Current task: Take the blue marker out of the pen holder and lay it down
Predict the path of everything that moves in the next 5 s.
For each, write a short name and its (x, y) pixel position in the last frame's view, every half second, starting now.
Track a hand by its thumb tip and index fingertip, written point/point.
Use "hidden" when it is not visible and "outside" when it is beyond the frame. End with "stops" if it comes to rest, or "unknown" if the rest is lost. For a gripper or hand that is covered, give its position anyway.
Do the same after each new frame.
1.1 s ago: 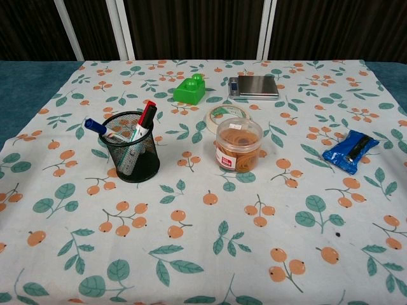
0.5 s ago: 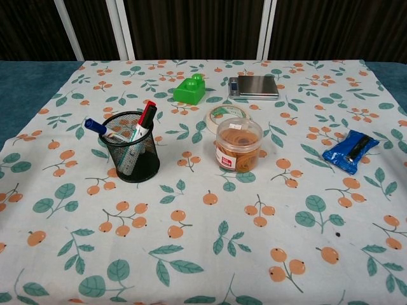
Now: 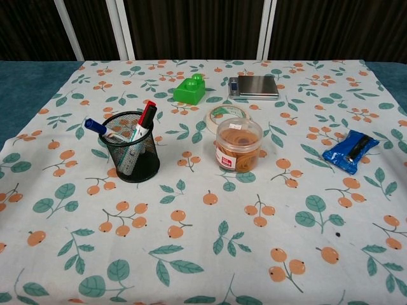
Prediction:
blue-capped whiteboard marker: (114, 136) (114, 136) (114, 136) (114, 136) (114, 136) (114, 136) (115, 136) (115, 136) (110, 122) (65, 67) (40, 68)
left robot hand: outside outside (16, 116)/(39, 85) (60, 119)/(76, 97) (80, 132)/(92, 114) (92, 134)/(101, 121) (97, 134)/(104, 123) (100, 134)/(105, 123) (94, 118)/(99, 108) (36, 58)/(38, 42) (12, 61)/(14, 46)

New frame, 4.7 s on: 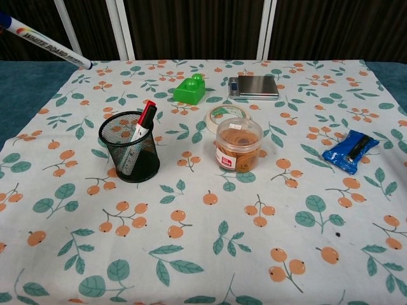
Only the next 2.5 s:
blue-capped whiteboard marker: (39, 39) (41, 87) (80, 103) (95, 118) (102, 144) (107, 165)
left robot hand: (2, 29)/(3, 9) (19, 83)/(22, 70) (64, 97)/(68, 88) (83, 114)/(87, 106) (66, 114)/(79, 86) (48, 111)/(69, 62)

